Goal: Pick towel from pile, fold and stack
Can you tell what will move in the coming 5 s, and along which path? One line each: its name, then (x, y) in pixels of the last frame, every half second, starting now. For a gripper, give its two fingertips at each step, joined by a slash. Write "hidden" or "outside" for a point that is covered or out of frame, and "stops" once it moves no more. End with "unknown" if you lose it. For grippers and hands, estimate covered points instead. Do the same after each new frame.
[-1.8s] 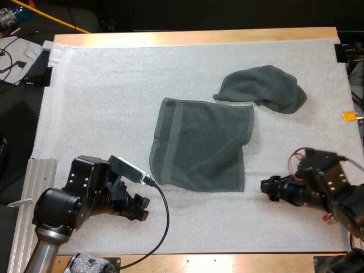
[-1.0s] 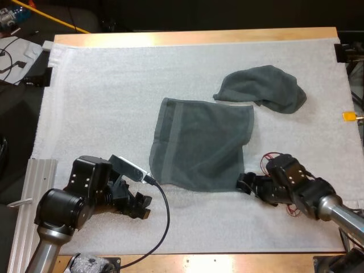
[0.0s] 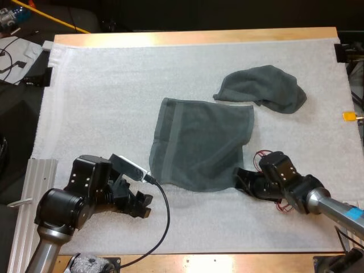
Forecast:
dark green striped towel: (201, 145) (204, 145) (205, 146) (206, 146) (207, 147) (207, 153) (207, 164) (206, 164) (206, 153) stops
robot's left gripper: (136, 205)/(141, 178) (146, 196)/(150, 170) (158, 192)/(165, 168) (161, 187)/(168, 165) (165, 180)/(166, 174) (163, 180)/(164, 180) (163, 201)/(163, 200) (167, 188)/(167, 188) (162, 162)/(162, 162) (162, 149)/(162, 149) (164, 152)/(160, 134)
robot's right gripper: (238, 185)/(238, 185) (250, 192)/(250, 192) (255, 193)/(255, 192) (255, 194)/(255, 193) (256, 195)/(256, 195) (256, 189)/(256, 189) (266, 199)/(266, 199) (253, 187)/(253, 187) (249, 159)/(249, 158) (252, 142)/(253, 141) (244, 137)/(256, 120)

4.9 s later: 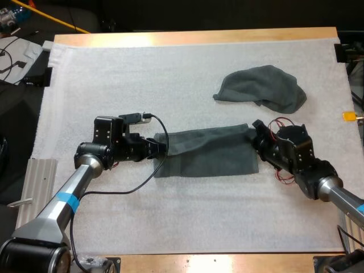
dark green striped towel: (206, 152) (205, 152) (205, 152) (205, 152) (205, 152) (205, 152) (205, 152) (205, 152) (205, 152) (208, 153) (224, 156)
robot's left gripper: (162, 151)/(160, 139) (165, 147)/(161, 126) (154, 159)/(150, 136) (143, 185)/(139, 160) (137, 209)/(133, 183) (138, 208)/(133, 182) (140, 209)/(136, 183) stops
robot's right gripper: (246, 141)/(255, 128) (239, 132)/(251, 111) (251, 125)/(258, 101) (273, 132)/(276, 106) (291, 159)/(289, 133) (281, 149)/(277, 125) (277, 146)/(274, 123) (265, 151)/(262, 130) (253, 156)/(250, 136) (241, 157)/(240, 146) (261, 157)/(261, 156)

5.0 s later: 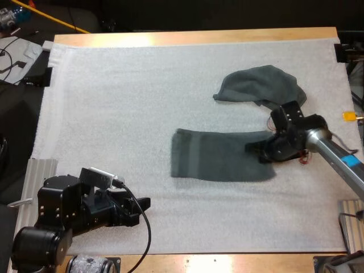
dark green striped towel: (224, 156) (255, 160) (236, 161) (234, 162) stops
robot's left gripper: (140, 211)/(136, 184) (140, 210)/(136, 184) (140, 211)/(137, 185) (141, 212)/(137, 185) (141, 212)/(137, 185) (141, 212)/(137, 185) (141, 211)/(137, 185) (141, 212)/(137, 186) (142, 215)/(139, 188) (146, 199)/(140, 168) (170, 185)/(168, 155)
robot's right gripper: (261, 157)/(261, 156) (295, 154)/(295, 153) (244, 161)/(244, 160) (230, 163)/(229, 159) (223, 175)/(217, 152) (206, 186)/(200, 163) (208, 184)/(200, 160) (238, 178)/(229, 152) (277, 192)/(269, 163) (299, 196)/(293, 167) (299, 196)/(294, 167)

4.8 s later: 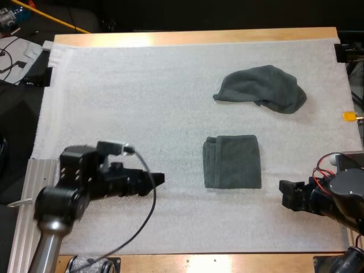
dark green striped towel: (232, 162) (232, 162) (232, 162) (232, 162) (234, 162) (235, 162) (225, 162) (171, 161) (111, 161) (98, 162) (97, 164)
robot's left gripper: (155, 190)/(150, 159) (192, 178)/(191, 150) (199, 177)/(198, 151) (205, 170)/(202, 146) (212, 176)/(209, 153) (228, 179)/(225, 157) (216, 171)/(216, 168) (153, 161)/(153, 160) (91, 165)/(91, 163) (86, 167)/(86, 161) (79, 168)/(76, 147)

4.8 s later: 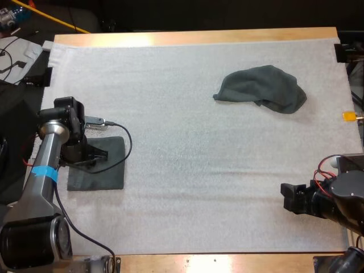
robot's left gripper: (78, 171)/(77, 151) (93, 166)/(90, 145) (101, 174)/(97, 154) (106, 180)/(102, 160) (100, 157)/(93, 136) (97, 148)/(88, 124) (112, 159)/(105, 134) (107, 163)/(100, 137) (105, 166)/(99, 141) (97, 179)/(89, 156) (88, 223)/(77, 206)
robot's right gripper: (301, 199)/(294, 170) (300, 199)/(294, 171) (300, 199)/(293, 170) (299, 199)/(293, 171) (299, 199)/(293, 171) (295, 192)/(289, 164) (276, 161)/(270, 135) (310, 139)/(309, 111) outside outside outside

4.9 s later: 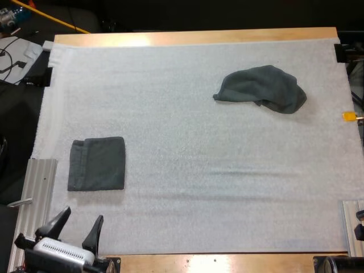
robot's left gripper: (89, 215)/(78, 197) (89, 243)/(80, 226) (91, 248)/(83, 229) (96, 209)/(87, 194) (105, 204)/(98, 187) stops
robot's right gripper: outside outside outside outside outside stops

